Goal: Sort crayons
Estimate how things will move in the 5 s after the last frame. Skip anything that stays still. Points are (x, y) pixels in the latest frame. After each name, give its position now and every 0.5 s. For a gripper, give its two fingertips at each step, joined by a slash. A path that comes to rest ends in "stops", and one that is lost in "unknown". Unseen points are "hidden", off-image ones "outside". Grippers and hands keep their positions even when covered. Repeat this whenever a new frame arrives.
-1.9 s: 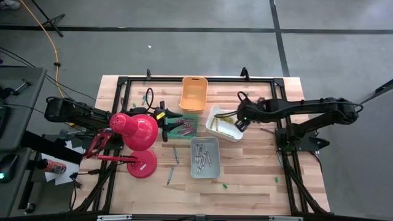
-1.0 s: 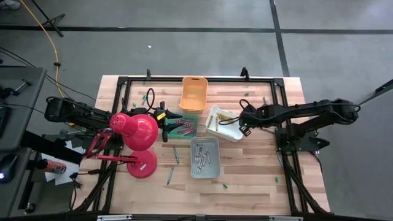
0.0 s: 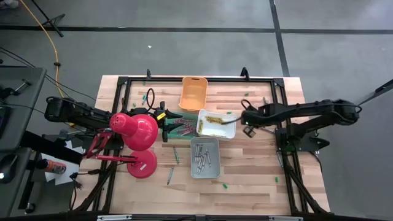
gray crayon: (268, 131) (268, 131) (268, 131) (267, 132) (263, 133) (247, 122) (231, 111) (221, 115) (212, 138) (206, 151) (208, 151)
robot's left gripper: (183, 117)/(184, 123) (183, 117)/(184, 123) (183, 117)/(184, 123) (183, 117)/(184, 123) (182, 116)/(183, 123) (174, 110)/(176, 117) stops
robot's right gripper: (252, 120)/(252, 120) (263, 129)/(264, 128) (261, 130)/(265, 127) (261, 131)/(266, 128) (262, 130)/(262, 130) (251, 124)/(251, 124) (232, 104)/(232, 104) (220, 112)/(220, 112) (213, 137)/(213, 137) (205, 149)/(205, 147) (208, 153)/(207, 149)

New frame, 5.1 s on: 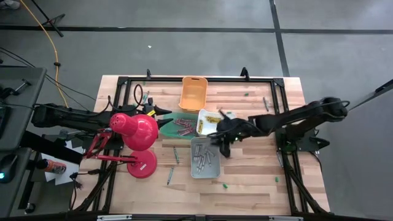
robot's right gripper: (210, 145)/(210, 141) (254, 92)/(259, 91) (262, 97)/(267, 97) (264, 105)/(268, 105) (265, 106)/(266, 106) (259, 105)/(259, 105) (235, 102)/(235, 102) (235, 103)/(235, 103) (235, 101)/(237, 99) (225, 108)/(227, 104) (229, 116)/(231, 111)

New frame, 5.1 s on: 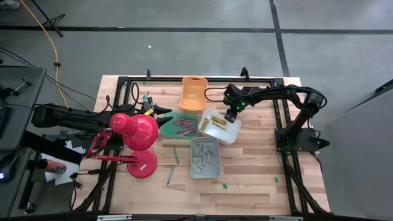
green crayon: hidden hidden hidden hidden (218, 99) (211, 108) (204, 111) (198, 114) (195, 117) (195, 119) (194, 120)
robot's left gripper: (172, 111)/(173, 117) (172, 111)/(173, 117) (172, 111)/(173, 117) (172, 111)/(173, 117) (172, 110)/(174, 116) (177, 110)/(178, 117) (179, 110)/(180, 116) (186, 110)/(187, 116) (189, 113)/(190, 119) (193, 116)/(194, 122) (196, 116)/(197, 122)
robot's right gripper: (229, 114)/(231, 110) (230, 114)/(231, 112) (234, 108)/(234, 107) (233, 100)/(233, 100) (216, 103)/(216, 103) (213, 108)/(213, 108) (215, 105)/(215, 105) (198, 114)/(198, 114) (194, 119)/(194, 119) stops

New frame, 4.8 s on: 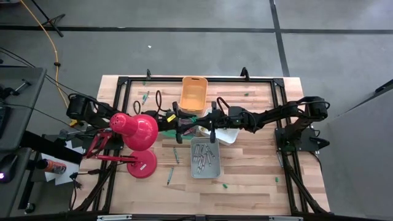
green crayon: (195, 120) (194, 120) (194, 120) (193, 118) (191, 111) (185, 92) hidden (194, 101) (194, 95) (195, 91) (195, 90)
robot's left gripper: (197, 116)/(198, 123) (196, 117)/(197, 123) (196, 118)/(196, 119) (196, 117)/(196, 118) (191, 112)/(191, 113) (188, 91)/(188, 91) (195, 95)/(195, 96) (190, 87)/(190, 92) (166, 77)/(170, 83) (147, 91)/(152, 94) (145, 93)/(149, 95)
robot's right gripper: (194, 121)/(194, 121) (194, 122)/(194, 122) (194, 122)/(194, 121) (194, 119)/(196, 113) (201, 115)/(204, 108) (205, 114)/(207, 106) stops

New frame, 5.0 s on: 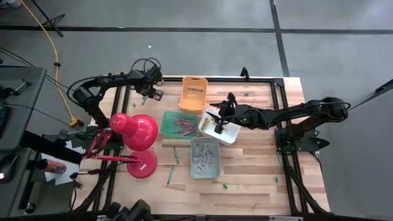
green crayon: (146, 98) (146, 98) (146, 98) hidden hidden hidden (170, 106) (169, 110) (172, 109) (175, 107) hidden
robot's left gripper: (145, 93)/(149, 95) (146, 90)/(150, 92) (147, 94)/(151, 95) (144, 99)/(147, 100) (146, 99)/(146, 99) (155, 91)/(155, 91) (169, 110)/(169, 110) (171, 110)/(171, 110) (172, 111)/(172, 111) (180, 109)/(180, 109) (192, 95)/(192, 95)
robot's right gripper: (207, 112)/(209, 105) (207, 112)/(210, 105) (207, 112)/(210, 105) (207, 112)/(209, 105) (207, 112)/(209, 105) (206, 113)/(209, 106) (203, 119)/(204, 111) stops

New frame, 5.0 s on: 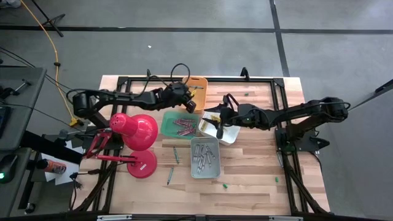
robot's left gripper: (192, 95)/(192, 95) (190, 88)/(193, 91) (187, 112)/(189, 118) (182, 118)/(183, 124) (182, 117)/(183, 123) (188, 126)/(189, 132) (182, 149)/(178, 154) (179, 153)/(174, 156) (176, 153)/(172, 157) (176, 152)/(176, 153) (182, 143)/(182, 143)
robot's right gripper: (203, 118)/(204, 111) (211, 121)/(212, 113) (214, 122)/(217, 114) (214, 122)/(217, 115) (221, 130)/(223, 122) (223, 130)/(225, 122) stops

